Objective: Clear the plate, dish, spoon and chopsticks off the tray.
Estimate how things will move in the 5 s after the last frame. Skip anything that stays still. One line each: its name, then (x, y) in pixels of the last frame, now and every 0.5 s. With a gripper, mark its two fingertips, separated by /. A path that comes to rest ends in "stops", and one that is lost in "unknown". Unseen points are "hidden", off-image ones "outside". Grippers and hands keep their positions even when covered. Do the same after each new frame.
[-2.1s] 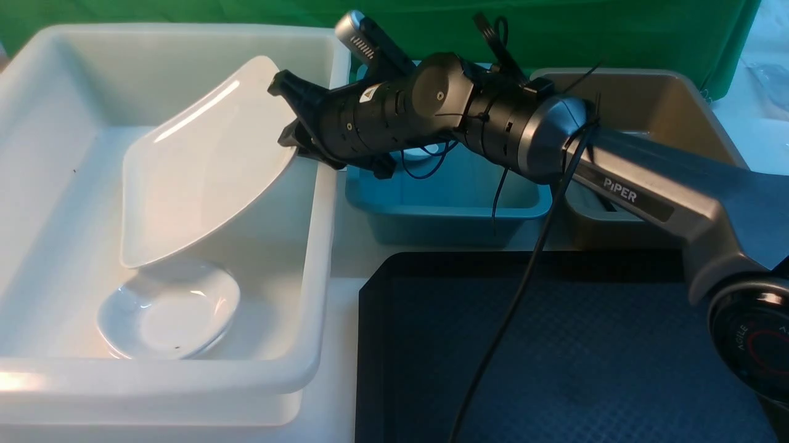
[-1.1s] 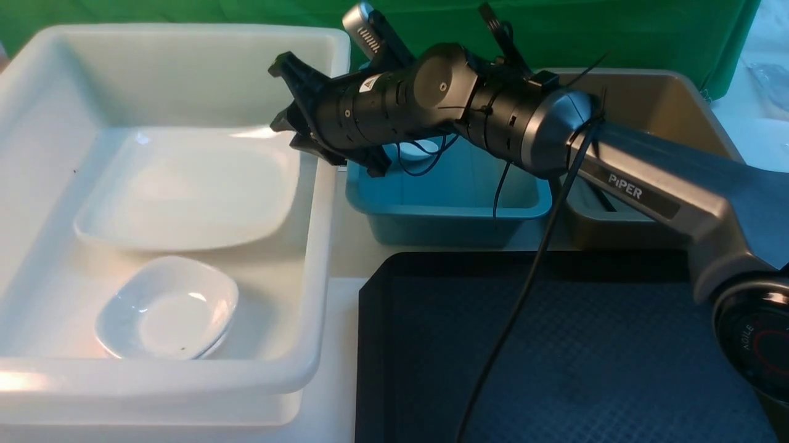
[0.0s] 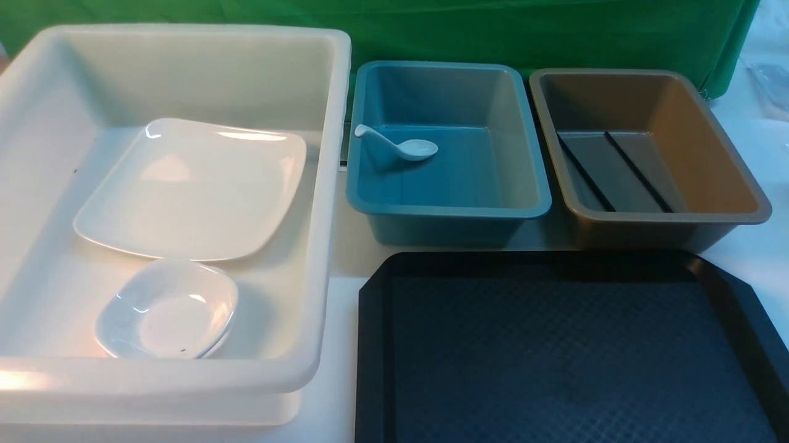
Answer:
robot's left gripper: outside outside (45, 199)/(47, 199) outside outside outside outside/(2, 403) stops

